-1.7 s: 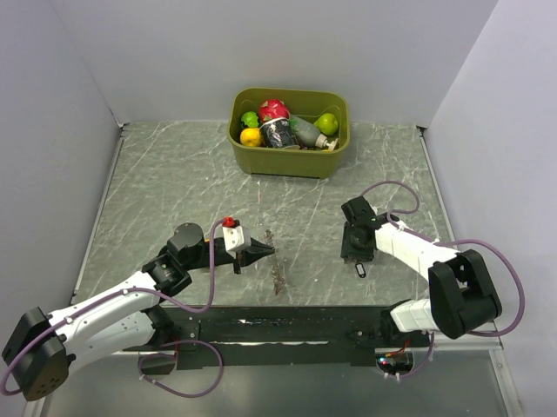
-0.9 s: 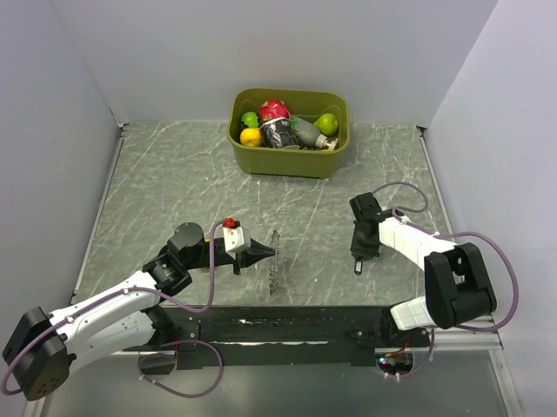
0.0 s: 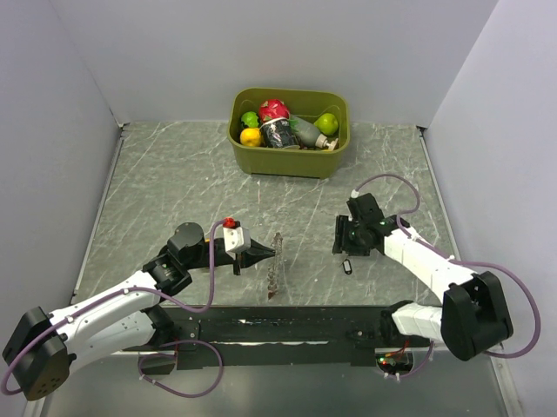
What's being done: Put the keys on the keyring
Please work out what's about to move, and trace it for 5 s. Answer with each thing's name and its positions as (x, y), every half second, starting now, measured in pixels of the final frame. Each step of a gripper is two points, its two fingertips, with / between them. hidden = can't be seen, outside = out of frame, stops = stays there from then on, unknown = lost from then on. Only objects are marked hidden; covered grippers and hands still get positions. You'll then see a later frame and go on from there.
robot's right gripper: (334, 251)/(349, 253) (343, 255)/(353, 257) (346, 257)/(351, 257) (349, 259)/(350, 260) (348, 264)/(350, 265) (342, 257)/(347, 258) (342, 254)/(348, 254) (339, 251)/(356, 252) (341, 252)/(349, 252) (345, 252)/(345, 252) (338, 247)/(352, 247)

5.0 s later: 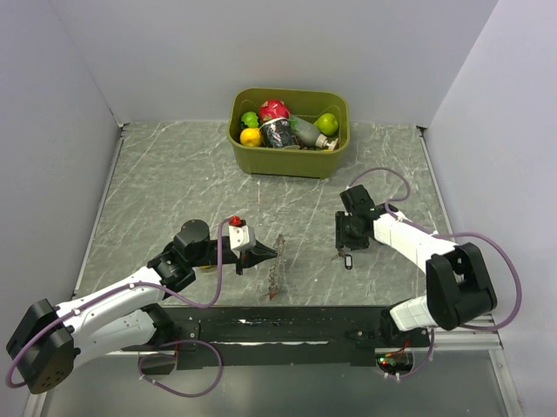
key with black tag: (346, 260) (346, 261) (347, 262) (343, 257) (327, 245) (311, 247) (301, 258) (295, 262) (290, 265) stops
robot's right gripper: (339, 248)/(351, 248) (338, 252)/(349, 252) (345, 256)/(349, 256) (344, 256)/(344, 256) (328, 246)/(328, 246) (313, 240)/(313, 240) (302, 252)/(302, 252) (298, 259)/(298, 259) (286, 265)/(286, 265) (286, 260)/(286, 260) (289, 257)/(289, 257)

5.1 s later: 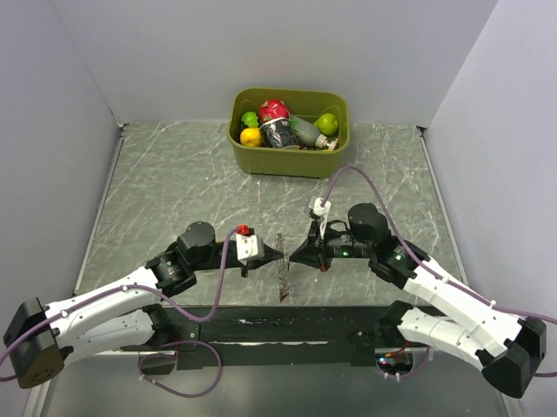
robot's right gripper: (290, 257)/(290, 257) (289, 258)/(289, 258) (288, 258)/(288, 258) (288, 257)/(288, 257) (289, 262)/(296, 241) (295, 271)/(296, 246) (289, 265)/(289, 254) (289, 269)/(289, 254) (287, 267)/(287, 259) (286, 262)/(286, 262) (286, 258)/(286, 258)

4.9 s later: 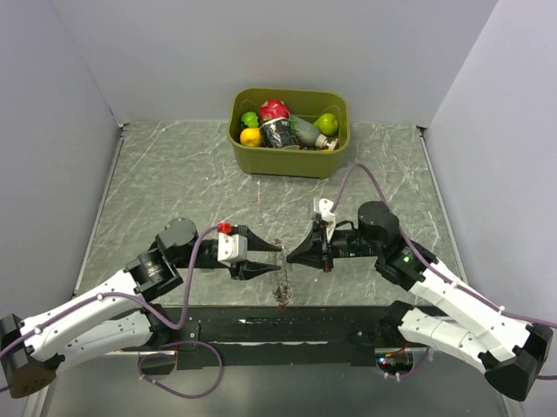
robot's left gripper: (280, 250)/(281, 266) (279, 249)/(280, 263) (285, 251)/(284, 259) (287, 255)/(287, 255) (285, 255)/(285, 255) (283, 253)/(283, 253) (285, 258)/(285, 258) (285, 259)/(285, 259) (285, 257)/(285, 260) (283, 245)/(283, 262) (289, 255)/(288, 263)
robot's right gripper: (286, 258)/(286, 258) (288, 258)/(288, 258) (287, 258)/(287, 258) (288, 258)/(288, 258) (291, 261)/(296, 243) (293, 265)/(295, 246) (288, 264)/(288, 248) (286, 259)/(285, 252) (285, 255)/(285, 255) (287, 257)/(287, 257) (289, 257)/(289, 257)

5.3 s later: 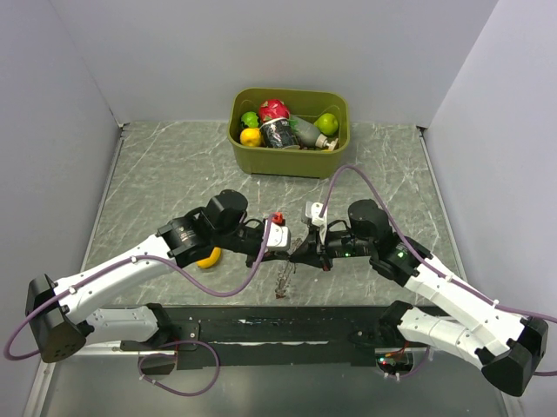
large metal keyring disc with small rings: (288, 268) (288, 268) (286, 264) (282, 259) (277, 260) (277, 258) (276, 259) (276, 262) (278, 265) (280, 266) (285, 267)
key with black tag: (294, 267) (292, 262) (289, 257) (287, 251) (285, 250) (286, 250) (285, 254) (285, 258) (287, 263) (288, 264) (292, 265)
robot's left gripper: (288, 258)/(288, 258) (289, 256)/(289, 256) (279, 246)/(279, 246) (279, 244)/(279, 244) (280, 245)/(280, 245) (278, 243)/(278, 243) (278, 244)/(278, 244) (277, 245)/(277, 245) (281, 255)/(281, 255) (283, 253)/(283, 253) (288, 246)/(288, 252)
robot's right gripper: (289, 258)/(289, 258) (290, 256)/(293, 243) (292, 257)/(297, 234) (286, 260)/(290, 236) (285, 246)/(285, 246) (288, 249)/(288, 249) (287, 252)/(287, 252) (293, 263)/(299, 238) (287, 260)/(287, 245) (283, 253)/(283, 253) (286, 253)/(286, 253)

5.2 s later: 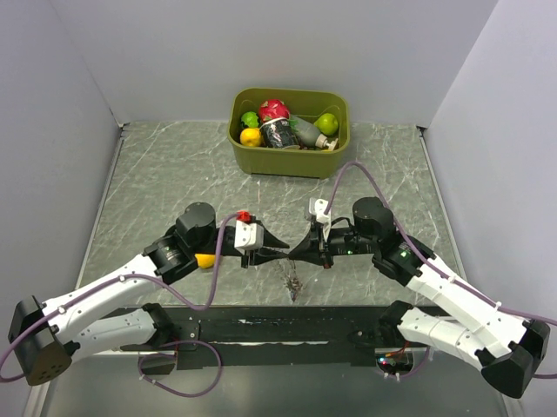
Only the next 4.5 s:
large metal keyring disc with small rings: (287, 268) (288, 269) (286, 269) (279, 274) (278, 281) (278, 281) (278, 283) (278, 281) (280, 280) (292, 277)
key with black tag: (293, 266) (293, 265) (292, 266) (285, 273) (282, 279) (283, 279) (282, 281) stops
robot's left gripper: (288, 247)/(288, 255) (288, 254)/(288, 256) (288, 255)/(288, 255) (280, 266)/(280, 266) (279, 268)/(279, 268) (279, 270)/(279, 270) (278, 273)/(278, 273) (276, 273)/(276, 273) (276, 273)/(276, 273) (278, 260)/(276, 279)
robot's right gripper: (288, 255)/(288, 255) (289, 255)/(289, 255) (291, 260)/(294, 242) (285, 246)/(295, 228) (280, 253)/(290, 242) (273, 256)/(280, 251) (273, 258)/(273, 258) (279, 252)/(279, 252) (283, 254)/(283, 254) (286, 245)/(286, 245)

